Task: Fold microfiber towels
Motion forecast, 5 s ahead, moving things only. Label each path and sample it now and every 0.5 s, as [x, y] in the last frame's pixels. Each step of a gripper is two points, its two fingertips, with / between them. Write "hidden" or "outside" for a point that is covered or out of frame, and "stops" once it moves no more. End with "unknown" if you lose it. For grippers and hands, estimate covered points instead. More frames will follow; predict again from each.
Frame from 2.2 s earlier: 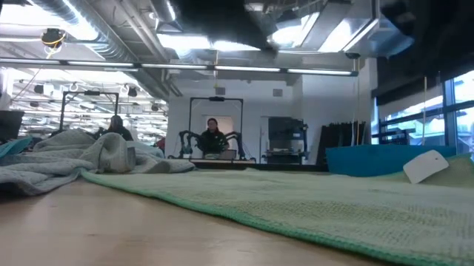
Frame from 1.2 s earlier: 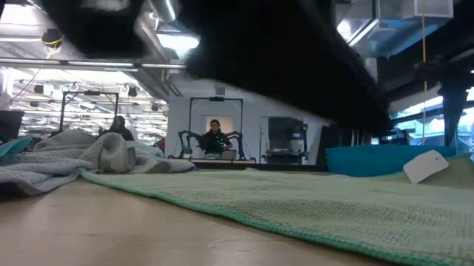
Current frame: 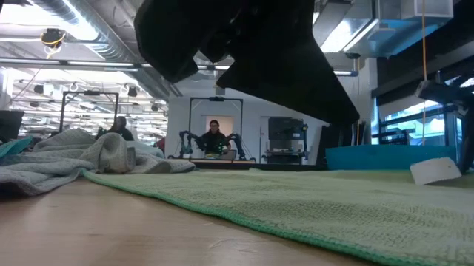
light green microfiber towel: [342, 203] [342, 203] [342, 203] [342, 203] [345, 201] [348, 198] [355, 192] [355, 190] [355, 189] [354, 188] [328, 188]
robot's left gripper: [336, 100]/[348, 116] [319, 110]/[332, 125] [304, 94]/[321, 107] [301, 88]/[319, 99] [296, 91]/[312, 104] [303, 85]/[324, 94] [341, 36]/[380, 25] [360, 74]/[394, 59] [365, 76]/[398, 60] [372, 108]/[406, 94] [358, 126]/[390, 118]
robot's right gripper: outside/[468, 172] outside outside/[460, 134] outside/[471, 169] outside/[462, 173] [447, 143]/[445, 142] [398, 107]/[397, 106] [381, 99]/[381, 99] [373, 101]/[372, 100] [367, 101]/[366, 101] [357, 106]/[357, 105]

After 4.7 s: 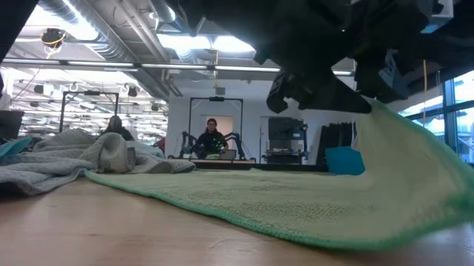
light green microfiber towel: [345, 186] [317, 188] [289, 185] [287, 185] [282, 182] [274, 174] [240, 159] [218, 153] [210, 156] [203, 169] [199, 178]
robot's left gripper: [371, 106]/[404, 93] [358, 132]/[391, 125] [324, 143]/[356, 140] [309, 148]/[351, 136] [283, 163]/[321, 153] [270, 148]/[271, 148] [174, 98]/[174, 98] [137, 114]/[137, 114] [122, 136]/[122, 136] [128, 132]/[129, 134] [125, 123]/[127, 130]
robot's right gripper: [359, 104]/[359, 104] [358, 106]/[357, 105] [363, 107]/[363, 107] [364, 107]/[363, 107] [364, 107]/[363, 107] [363, 107]/[362, 106] [327, 98]/[327, 97] [286, 98]/[285, 98] [279, 105]/[279, 104] [280, 118]/[279, 117] [283, 121]/[282, 120]

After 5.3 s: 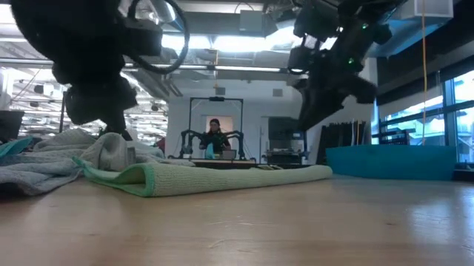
light green microfiber towel: [199, 178] [199, 178] [198, 179] [197, 179] [197, 180] [197, 180] [195, 182] [191, 185] stops
robot's left gripper: [120, 121]/[122, 127] [167, 114]/[168, 120] [214, 137]/[217, 142] [195, 175]/[198, 180] [178, 169]/[179, 174] [164, 178]/[164, 184] [172, 189]/[174, 195] [283, 141]/[293, 138] [179, 125]/[173, 126] [195, 171]/[186, 176] [242, 181]/[234, 187]
robot's right gripper: [300, 131]/[298, 130] [365, 137]/[358, 137] [439, 108]/[425, 112] outside/[461, 187] outside/[463, 197] outside/[463, 197] [453, 168]/[437, 170] outside outside outside outside

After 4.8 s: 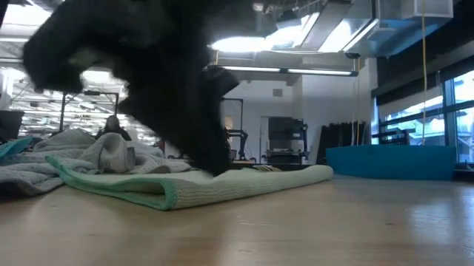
light green microfiber towel: [191, 185] [190, 184] [191, 185] [207, 193] [258, 200] [278, 200] [276, 199] [280, 199] [282, 199] [282, 200] [287, 202]
robot's left gripper: [226, 168]/[217, 172] [247, 131]/[241, 135] [193, 172]/[181, 178] [246, 195]/[238, 202] [383, 197]/[392, 206] [374, 179]/[384, 186] [324, 97]/[329, 100] [281, 114]/[284, 119] [251, 124]/[251, 129] [228, 133]/[223, 140] [156, 146]/[131, 156]
robot's right gripper: outside outside outside outside outside outside [441, 194]/[402, 165] outside/[424, 194] [452, 223]/[429, 211] [436, 214]/[433, 213] [466, 221]/[461, 218]

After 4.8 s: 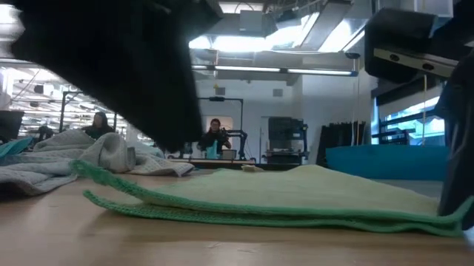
light green microfiber towel: [285, 201] [289, 202] [286, 183] [273, 165] [267, 161] [270, 163] [273, 167] [274, 146] [297, 150] [326, 161] [330, 167]
robot's left gripper: [195, 136]/[180, 144] [151, 154]/[124, 164] [202, 137]/[183, 145] [244, 128]/[237, 133] [223, 177]/[217, 184] [206, 210]/[198, 222] [193, 207]/[191, 210] [218, 148]/[218, 148] outside [278, 102]/[278, 102] [263, 128]/[263, 128]
robot's right gripper: [456, 217]/[452, 215] [469, 187]/[464, 184] [369, 91]/[367, 90] [300, 74]/[299, 73] [291, 75]/[291, 74] [291, 76]/[290, 75] [304, 89]/[303, 88] [352, 71]/[350, 70] outside [431, 69]/[428, 69] [352, 109]/[351, 108]

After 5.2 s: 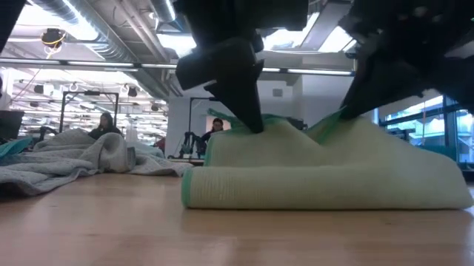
light green microfiber towel: [326, 168] [315, 175] [313, 177] [311, 176] [310, 175] [307, 175] stops
robot's left gripper: [258, 130]/[258, 130] [232, 158]/[232, 158] [236, 164]/[236, 164] [246, 156]/[246, 156] [251, 152]/[251, 156] [256, 149]/[258, 153] [254, 146]/[260, 156] [237, 123]/[241, 136] [221, 88]/[225, 100] stops
robot's right gripper: [341, 115]/[340, 114] [329, 140]/[329, 139] [326, 147]/[325, 146] [334, 149]/[333, 147] [336, 152]/[331, 141] [342, 128]/[337, 118] [362, 110]/[354, 108] [354, 129]/[345, 125] [332, 143]/[325, 143] [340, 163]/[333, 163] [343, 165]/[340, 166]

